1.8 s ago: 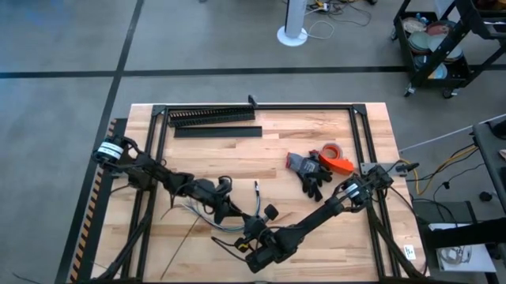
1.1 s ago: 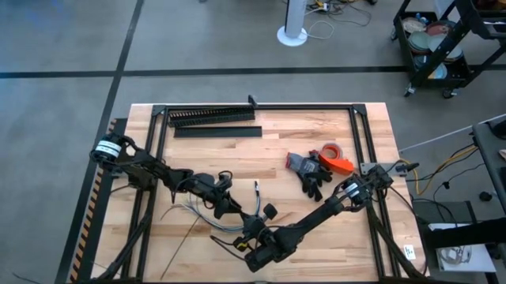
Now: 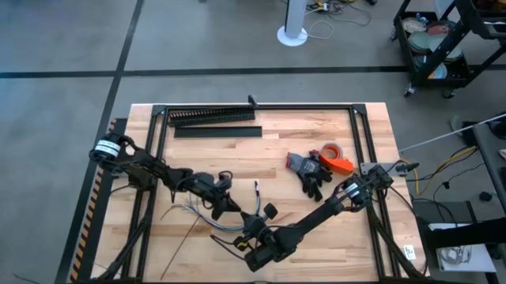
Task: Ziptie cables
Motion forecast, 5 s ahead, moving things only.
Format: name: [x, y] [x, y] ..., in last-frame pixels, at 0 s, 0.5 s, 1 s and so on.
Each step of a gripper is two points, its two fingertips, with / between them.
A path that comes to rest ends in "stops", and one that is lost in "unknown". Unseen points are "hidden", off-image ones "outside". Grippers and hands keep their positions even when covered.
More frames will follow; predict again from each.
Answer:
multicolored cable bundle: [229, 219] [229, 220] [230, 221] [230, 221] [230, 221] [230, 221] [230, 221] [231, 221] [232, 222] [235, 227] [236, 227]
left gripper: [241, 209]/[240, 211] [239, 201]/[238, 204] [235, 193]/[233, 197] [238, 203]/[236, 207] [242, 213]/[238, 217] [243, 215]/[241, 218] [243, 215]/[241, 217] [242, 208]/[241, 210] [241, 196]/[240, 199] [235, 185]/[233, 187] [237, 206]/[234, 210]
right gripper: [240, 213]/[244, 211] [240, 215]/[244, 214] [240, 218]/[244, 216] [240, 217]/[244, 215] [240, 216]/[244, 215] [241, 217]/[244, 215] [241, 216]/[244, 215] [243, 217]/[246, 216] [247, 220]/[250, 218] [251, 228]/[254, 226] [251, 225]/[254, 223]

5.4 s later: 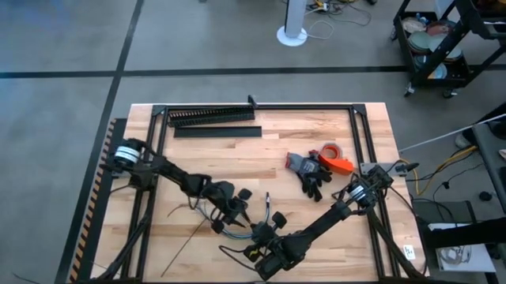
multicolored cable bundle: [236, 227] [236, 227] [236, 227] [235, 226] [234, 224] [233, 219] [231, 215] [229, 216] [229, 217] stops
black zip tie: [244, 218] [244, 219] [245, 220] [244, 217] [243, 213] [241, 204] [238, 196] stops
left gripper: [251, 223]/[246, 228] [252, 223]/[249, 227] [252, 223]/[250, 226] [248, 220]/[246, 222] [244, 214]/[242, 215] [239, 201]/[237, 204] [235, 192]/[233, 194] [235, 194]/[233, 197] stops
right gripper: [251, 225]/[254, 223] [251, 225]/[254, 224] [251, 225]/[254, 224] [250, 224]/[254, 222] [251, 224]/[256, 222] [255, 226]/[263, 223] [257, 226]/[267, 221] [252, 216]/[263, 211] [247, 208]/[257, 203] stops

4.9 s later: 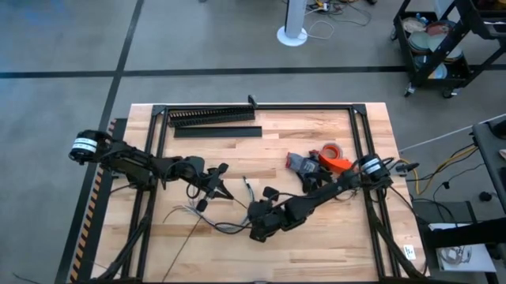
multicolored cable bundle: [228, 219] [226, 219] [225, 218] [223, 219] [221, 220] [221, 221] [221, 222] [232, 214] [247, 202] [253, 201] [255, 202]
black zip tie: [236, 200] [236, 200] [235, 199] [234, 200] [233, 201] [231, 206] [230, 208] [237, 189] [247, 166] [257, 166] [263, 165]
black zip tie: [182, 246] [179, 247] [178, 247] [176, 247] [172, 248] [171, 248] [170, 248] [190, 245] [217, 241] [227, 241] [230, 242]
left gripper: [235, 197]/[233, 200] [235, 197]/[233, 200] [235, 197]/[233, 200] [235, 199]/[233, 201] [236, 201]/[234, 204] [234, 207]/[232, 209] [234, 207]/[233, 209] [224, 172]/[221, 176] [210, 125]/[206, 132] [210, 114]/[208, 123] [213, 115]/[212, 124]
right gripper: [248, 207]/[255, 204] [246, 207]/[252, 205] [245, 207]/[250, 205] [243, 208]/[248, 206] [242, 211]/[246, 209] [242, 216]/[246, 214] [240, 214]/[243, 212] [250, 202]/[252, 200] [265, 191]/[267, 189] [274, 189]/[276, 186] [277, 187]/[279, 185]

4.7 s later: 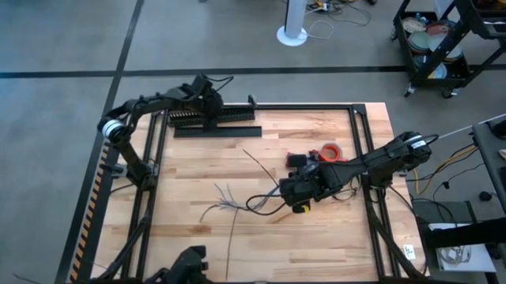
multicolored cable bundle: [255, 201] [254, 202] [254, 203] [262, 207] [276, 225] [278, 239] [279, 235] [281, 228] [280, 222] [281, 224] [285, 226]
black zip tie: [263, 167] [263, 164] [261, 165] [263, 174] [266, 198] [267, 214] [272, 212] [273, 206] stops
black zip tie: [230, 242] [229, 242] [226, 243] [225, 237] [227, 247] [233, 271] [240, 265] [238, 256] [230, 249] [233, 254] [241, 259]
black slotted cable duct: [212, 116] [212, 115] [210, 113] [220, 132] [240, 170] [243, 186] [243, 193] [244, 200] [246, 205] [247, 199] [251, 186]
left gripper: [212, 115]/[210, 125] [213, 115]/[213, 123] [212, 116]/[212, 120] [220, 135]/[220, 139] [241, 173]/[241, 177] [249, 189]/[248, 193] [249, 196]/[249, 200] [249, 203]/[247, 207] [247, 208]/[244, 215] [250, 205]/[246, 214] [256, 192]/[255, 199]
right gripper: [277, 188]/[279, 185] [277, 187]/[279, 185] [276, 188]/[277, 185] [280, 196]/[281, 193] [284, 217]/[285, 215] [284, 232]/[284, 229] [287, 229]/[287, 225] [290, 221]/[289, 218] [291, 213]/[290, 210] [292, 214]/[291, 211] [293, 217]/[293, 214]

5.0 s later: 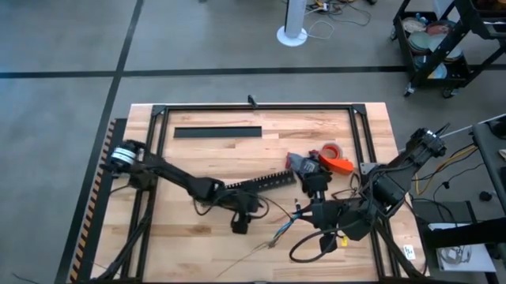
multicolored cable bundle: [285, 226] [266, 213] [254, 198] [254, 196] [254, 190] [237, 190] [229, 191] [232, 192] [235, 193] [236, 196] [236, 200]
black zip tie: [274, 202] [260, 195] [240, 181] [237, 171] [237, 161] [244, 160] [249, 158] [252, 155] [255, 151] [251, 157] [246, 166]
black zip tie: [241, 259] [220, 240] [231, 242] [213, 244] [202, 234] [184, 234] [174, 230] [175, 221] [175, 212] [181, 209] [188, 208]
black slotted cable duct: [251, 186] [249, 187] [249, 187] [249, 187] [247, 188] [243, 190] [240, 192] [240, 191] [240, 191] [241, 193] [241, 196]
left gripper: [256, 192]/[255, 199] [253, 211]/[250, 222] [248, 209]/[243, 224] [250, 210]/[247, 227] [250, 210]/[248, 216] [227, 200]/[225, 205] [215, 194]/[214, 199] [220, 195]/[219, 199] [224, 196]/[224, 200] [221, 198]/[220, 201] [216, 199]/[215, 203]
right gripper: [293, 217]/[293, 214] [274, 203]/[274, 200] [261, 189]/[262, 186] [265, 185]/[266, 182] [269, 179]/[270, 176] [259, 182]/[260, 179] [253, 185]/[255, 182] [255, 185]/[256, 182] [256, 186]/[258, 183] [254, 190]/[255, 187] [251, 194]/[252, 191]

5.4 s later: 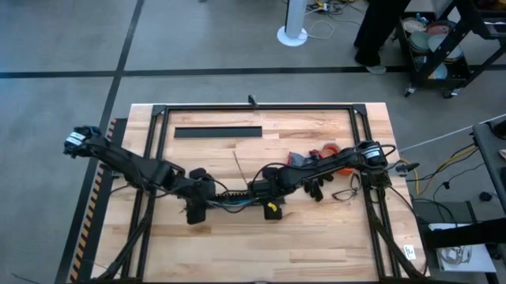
black zip tie: [194, 207] [206, 195] [214, 183] [218, 177] [210, 197] [210, 197] [210, 197] [210, 197] [210, 197] [203, 197] [202, 197]
left gripper: [212, 200]/[211, 204] [225, 202]/[225, 208] [230, 202]/[229, 210] [234, 201]/[234, 210] [234, 202]/[234, 213] [234, 201]/[234, 212] [233, 202]/[233, 210] [232, 203]/[232, 208] [230, 203]/[230, 206] [225, 196]/[224, 200] [215, 191]/[214, 195]
right gripper: [249, 198]/[250, 195] [249, 197]/[250, 194] [251, 197]/[252, 193] [253, 197]/[254, 194] [259, 197]/[260, 194] [261, 196]/[263, 193] [260, 197]/[263, 194] [259, 198]/[262, 195] [257, 198]/[259, 196] [255, 195]/[259, 194] [248, 196]/[252, 195]

